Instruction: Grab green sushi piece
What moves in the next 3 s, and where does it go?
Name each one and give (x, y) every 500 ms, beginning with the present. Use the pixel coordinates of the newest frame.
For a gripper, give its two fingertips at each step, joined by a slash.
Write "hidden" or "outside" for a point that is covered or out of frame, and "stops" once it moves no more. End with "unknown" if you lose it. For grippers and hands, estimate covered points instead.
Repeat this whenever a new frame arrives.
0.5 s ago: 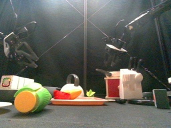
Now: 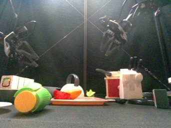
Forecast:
right gripper: (102, 51)/(107, 56) (130, 64)/(134, 67) (152, 78)/(157, 80) (155, 92)/(161, 95) (157, 104)/(164, 108) (158, 105)/(163, 108) (159, 106)/(163, 108)

